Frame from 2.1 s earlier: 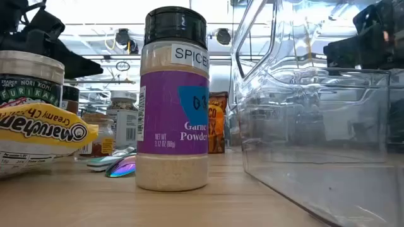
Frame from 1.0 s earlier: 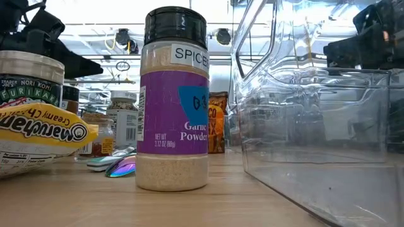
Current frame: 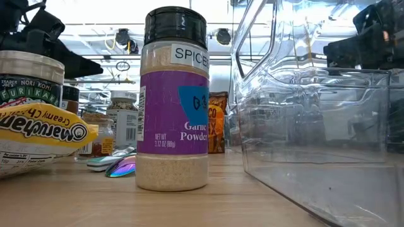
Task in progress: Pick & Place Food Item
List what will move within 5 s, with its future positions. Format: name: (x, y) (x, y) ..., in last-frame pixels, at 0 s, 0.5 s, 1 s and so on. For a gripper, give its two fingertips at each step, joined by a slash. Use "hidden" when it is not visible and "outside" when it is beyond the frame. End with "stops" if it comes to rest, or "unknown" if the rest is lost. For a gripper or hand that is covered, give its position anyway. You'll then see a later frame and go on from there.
robot's left gripper: (104, 71)/(101, 68) (104, 71)/(101, 68) (104, 71)/(101, 68) (104, 71)/(101, 68) (104, 71)/(101, 68) (106, 49)/(103, 40) (105, 38)/(103, 27) (111, 58)/(118, 54) (131, 85)/(144, 81) (139, 106)/(148, 101) (129, 117)/(141, 116)

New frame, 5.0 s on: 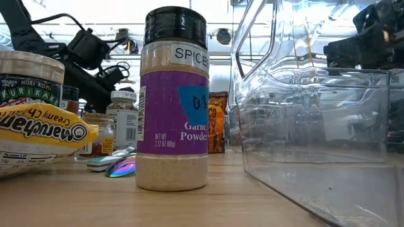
robot's left gripper: (130, 117)/(142, 116) (141, 109)/(151, 106) (143, 106)/(153, 103) (143, 106)/(153, 103) (154, 109)/(165, 110) (156, 113)/(166, 113) (158, 106)/(166, 104) (182, 64)/(186, 58) (193, 28)/(189, 17) (194, 15)/(186, 2) (199, 7)/outside
robot's right gripper: (326, 48)/(322, 51) (326, 48)/(322, 51) (326, 48)/(322, 51) (326, 48)/(322, 51) (326, 48)/(322, 51) (326, 48)/(322, 51) (326, 48)/(322, 51) (326, 48)/(322, 51) (326, 27)/(322, 30) outside/(323, 4) (292, 10)/(290, 14)

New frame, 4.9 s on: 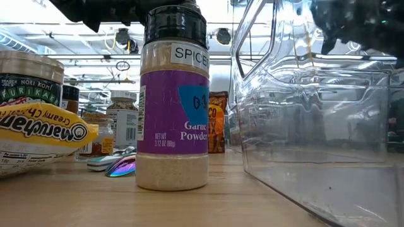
green herb spice jar: (189, 25) (195, 19) (200, 13) (210, 12) (212, 9) (211, 9) (221, 12) (248, 15) (247, 14) (247, 13) (244, 15)
robot's left gripper: (195, 10)/outside outside outside outside outside outside outside outside (236, 9)/outside (256, 19)/outside (257, 14)/outside
robot's right gripper: (301, 7)/(299, 11) outside/(247, 6) (227, 5)/(216, 38) outside/(212, 34) outside/(206, 30) outside/(196, 22) (213, 9)/(208, 25) (243, 20)/(243, 31) (239, 19)/(239, 30) (240, 12)/(239, 25) (244, 26)/(242, 41)

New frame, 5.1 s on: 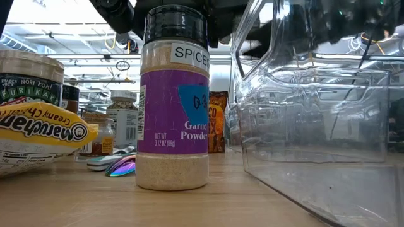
green herb spice jar: (244, 15) (240, 26) (239, 26) (240, 24) (248, 20) (265, 44) (284, 91) (287, 105) (290, 119) stops
clear plastic bin: (312, 116) (312, 116) (312, 116) (312, 116) (312, 116) (312, 116) (312, 116) (312, 116) (312, 116) (317, 115) (323, 115)
robot's left gripper: (256, 15)/outside (249, 35)/(252, 24) (249, 37)/(251, 26) (249, 33)/(252, 22) (236, 29)/(240, 5) (200, 9)/outside (181, 11)/outside stops
robot's right gripper: (249, 37)/(246, 54) outside/(256, 12) (242, 8)/(241, 23) outside/(240, 9) outside/(247, 4) (267, 18)/(265, 28) (283, 81)/(284, 85) (285, 102)/(287, 105) (287, 108)/(288, 111) (287, 109)/(289, 112) (280, 86)/(279, 93)

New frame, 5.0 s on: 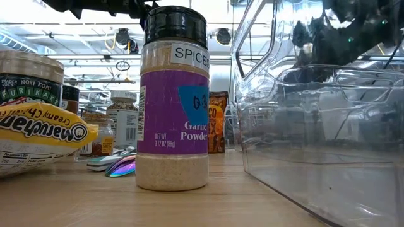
robot's left gripper: (182, 14)/outside (182, 14)/outside (182, 17)/outside (182, 17)/outside (182, 17)/outside (182, 17)/outside (177, 32)/(174, 15) (172, 31)/(169, 13) (167, 60)/(170, 43) (182, 73)/(181, 60) (191, 82)/(194, 74)
robot's right gripper: (280, 84)/(279, 91) (287, 37)/(282, 47) (338, 42)/(338, 42) (389, 88)/(389, 88) (386, 95)/(386, 95) (385, 92)/(385, 92) (322, 36)/(322, 36) (316, 11)/(316, 11) (308, 41)/(308, 41) (289, 18)/(289, 18) (289, 15)/(287, 20)

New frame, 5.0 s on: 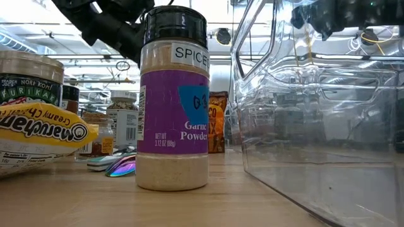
orange taco mix packet: (209, 122) (209, 122) (209, 122) (207, 112) (215, 73) (218, 60) (219, 58) (225, 66) (239, 79) (249, 91) (252, 102)
robot's left gripper: (190, 82)/(192, 74) (197, 97)/(199, 91) (199, 93)/(200, 91) (197, 77)/(197, 77) (203, 38)/(203, 38) (203, 33)/(203, 33) (204, 31)/(204, 30) (203, 32)/(203, 31) (198, 17)/(198, 12) (199, 20)/(199, 15) (199, 21)/(199, 15)
robot's right gripper: (289, 15)/(287, 20) (289, 14)/(287, 20) (289, 15)/(287, 21) (289, 15)/(287, 22) (284, 24)/(281, 31) (248, 22)/(246, 35) (226, 27)/(223, 39) (225, 32)/(225, 32) (252, 44)/(252, 44) (255, 69)/(255, 69) (255, 76)/(255, 76)

